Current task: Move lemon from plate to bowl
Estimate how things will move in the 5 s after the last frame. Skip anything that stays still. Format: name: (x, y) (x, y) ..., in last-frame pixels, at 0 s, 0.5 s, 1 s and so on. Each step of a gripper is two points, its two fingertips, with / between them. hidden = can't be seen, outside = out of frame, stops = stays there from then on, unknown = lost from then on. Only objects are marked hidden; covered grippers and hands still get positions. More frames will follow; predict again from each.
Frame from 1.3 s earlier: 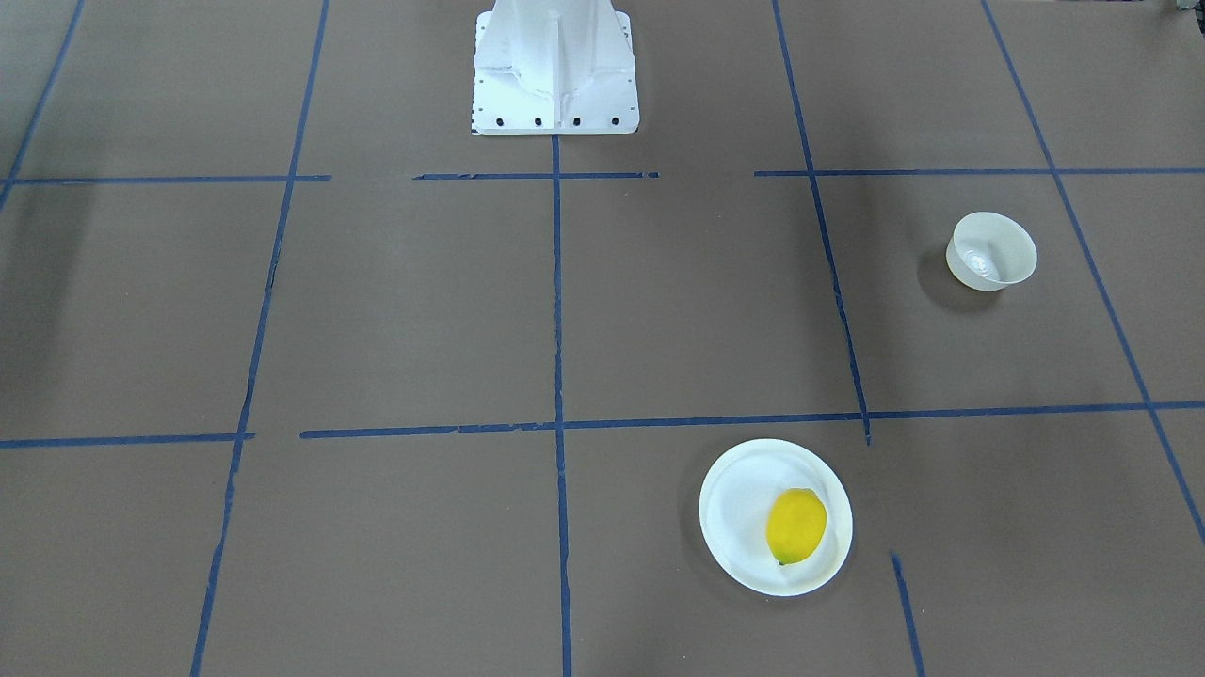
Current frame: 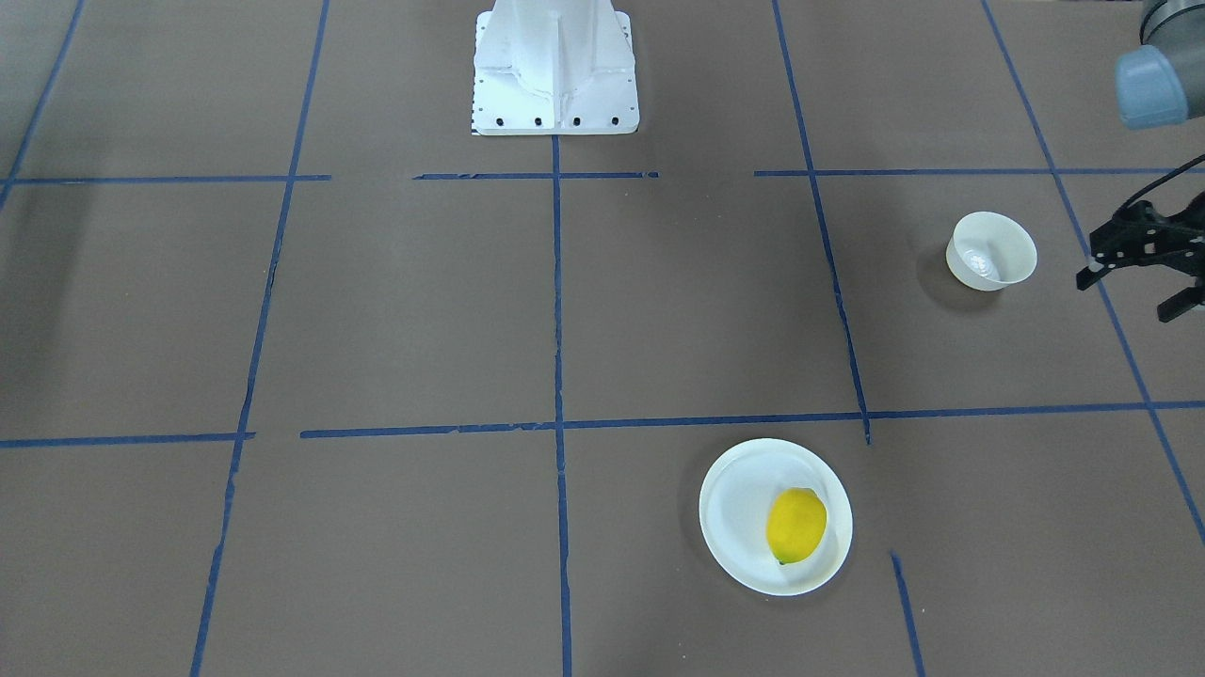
yellow lemon: (796, 525) (796, 525) (796, 525) (796, 525) (796, 525) (796, 525) (823, 515) (863, 500) (926, 443) (1022, 319) (1078, 238)
robot's left gripper: (1159, 316)/(1084, 286) (1025, 359)/(954, 325) (943, 461)/(865, 439) (872, 510)/(796, 496) (841, 525)/(770, 513) (826, 524)/(757, 513) (811, 529)/(754, 521) (833, 539)/(784, 533) (931, 430)/(882, 423) (1022, 328)/(975, 323) (1082, 241)/(1040, 237)

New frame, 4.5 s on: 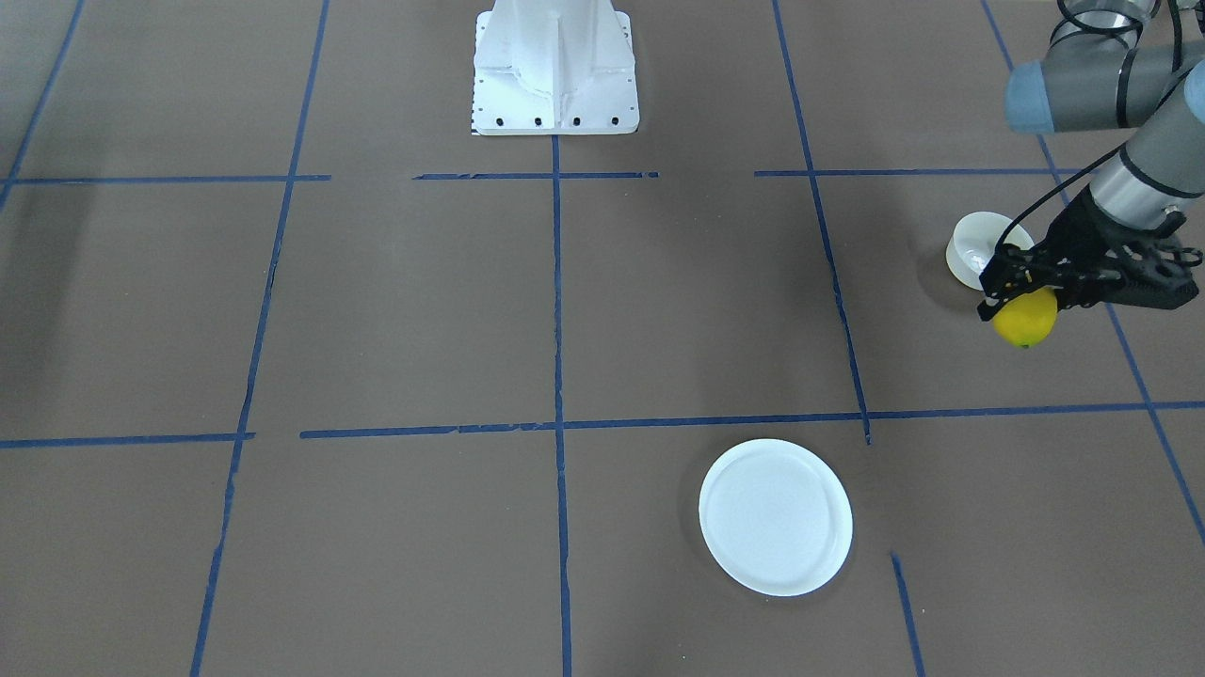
yellow lemon: (1024, 316) (1079, 236) (1060, 228) (1029, 231) (1019, 245) (1003, 248) (987, 248) stops
robot's left gripper: (1025, 326)/(978, 320) (1083, 241)/(1041, 236) (1060, 235)/(1019, 232) (1027, 239)/(988, 236) (1020, 255)/(977, 251) (1028, 252)/(972, 245) (1057, 241)/(998, 225) (1187, 246)/(1117, 227) outside/(1201, 214) outside outside

